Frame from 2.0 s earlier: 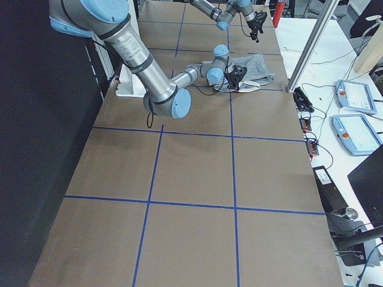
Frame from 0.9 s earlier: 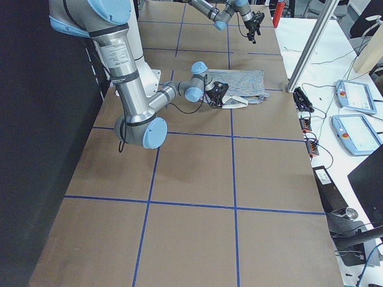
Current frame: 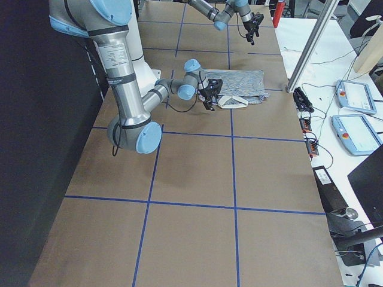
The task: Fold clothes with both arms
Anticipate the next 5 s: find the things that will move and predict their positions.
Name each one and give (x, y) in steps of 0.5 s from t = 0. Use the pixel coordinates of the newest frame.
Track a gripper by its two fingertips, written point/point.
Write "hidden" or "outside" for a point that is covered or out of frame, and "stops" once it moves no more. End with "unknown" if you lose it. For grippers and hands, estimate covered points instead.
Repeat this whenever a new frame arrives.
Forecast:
robot's left gripper: (257, 40)/(252, 47) (253, 43)/(249, 50) (252, 43)/(248, 50) (251, 43)/(247, 50) (251, 43)/(247, 50) (251, 43)/(247, 50) (251, 43)/(247, 50) (251, 44)/(246, 50) (250, 45)/(246, 51) stops
robot's right gripper: (215, 94)/(212, 105) (209, 78)/(208, 86) (203, 74)/(205, 82) (198, 84)/(202, 88) (199, 87)/(202, 90) (199, 89)/(201, 90) (199, 88)/(201, 90) (199, 89)/(200, 90) (197, 94)/(197, 94) (197, 97)/(197, 97) (198, 89)/(202, 94)

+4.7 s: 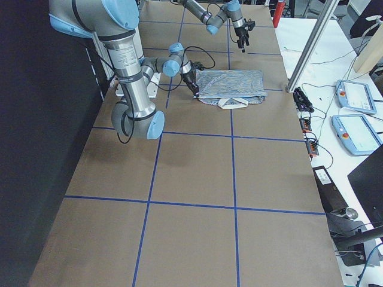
robot's right gripper: (196, 96)/(198, 97) (199, 85)/(204, 92) (201, 87)/(205, 94) (201, 92)/(204, 96) (201, 95)/(202, 96) (202, 92)/(202, 92) (206, 83)/(206, 83) (201, 91)/(201, 91) (197, 91)/(199, 95) (207, 86)/(210, 93) (215, 90)/(218, 96)

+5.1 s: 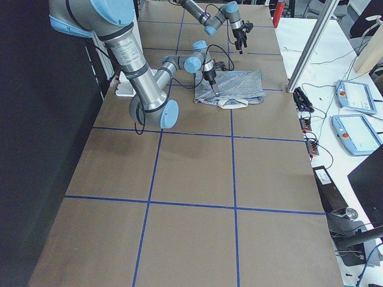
robot's left gripper: (246, 49)/(241, 55) (246, 49)/(241, 55) (246, 49)/(242, 55) (246, 49)/(242, 55) (246, 49)/(242, 55) (241, 49)/(238, 53) (220, 56)/(219, 58) (200, 69)/(202, 70) (194, 75)/(196, 77) stops
robot's right gripper: (215, 91)/(218, 97) (215, 94)/(218, 100) (217, 99)/(221, 104) (226, 109)/(232, 114) (233, 108)/(239, 114) (236, 98)/(240, 109) (230, 97)/(230, 111) (227, 99)/(223, 114) stops

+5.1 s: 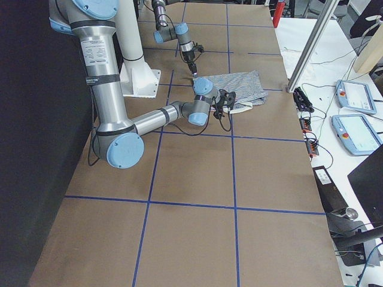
robot's right gripper: (227, 101)/(224, 116) (227, 102)/(223, 117) (227, 102)/(223, 117) (226, 103)/(223, 117) (226, 103)/(223, 118) (223, 103)/(219, 117) (214, 103)/(209, 114) (207, 97)/(202, 106) (205, 98)/(200, 105) (205, 102)/(200, 108) (205, 103)/(200, 109)

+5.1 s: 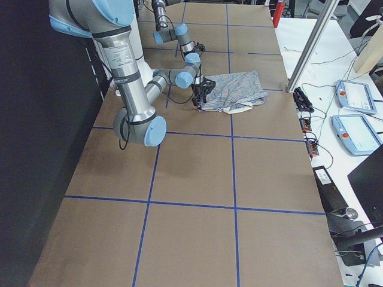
striped shirt with white collar: (230, 91) (230, 91) (230, 91) (231, 91) (231, 91) (223, 90) (213, 88) stops
robot's left gripper: (199, 78)/(199, 78) (199, 78)/(199, 78) (199, 78)/(199, 78) (199, 78)/(199, 78) (199, 77)/(199, 77) (195, 72)/(195, 72) (186, 55)/(186, 55) (186, 52)/(186, 52) (207, 54)/(207, 54) (227, 61)/(227, 62) (232, 69)/(232, 69)
robot's right gripper: (205, 103)/(200, 109) (204, 104)/(200, 109) (203, 104)/(199, 110) (202, 106)/(201, 108) (203, 103)/(202, 104) (202, 91)/(201, 92) (188, 74)/(188, 74) (186, 75)/(186, 75) (196, 80)/(196, 80) (215, 85)/(215, 86) (229, 93)/(228, 93)

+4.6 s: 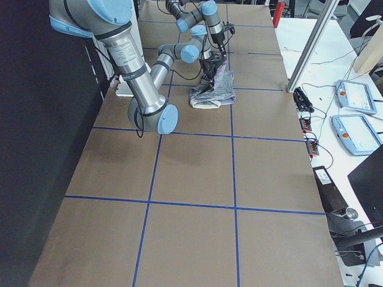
robot's left gripper: (228, 63)/(228, 63) (232, 70)/(232, 70) (232, 72)/(232, 72) (234, 65)/(233, 70) (234, 59)/(232, 66) stops
robot's right gripper: (217, 86)/(217, 86) (229, 94)/(229, 94) (232, 97)/(231, 97) (235, 90)/(232, 95) (232, 78)/(228, 87) (213, 82)/(210, 91) (200, 88)/(199, 95) (199, 82)/(195, 91) (202, 85)/(195, 93) (201, 92)/(193, 100) (201, 95)/(194, 101)

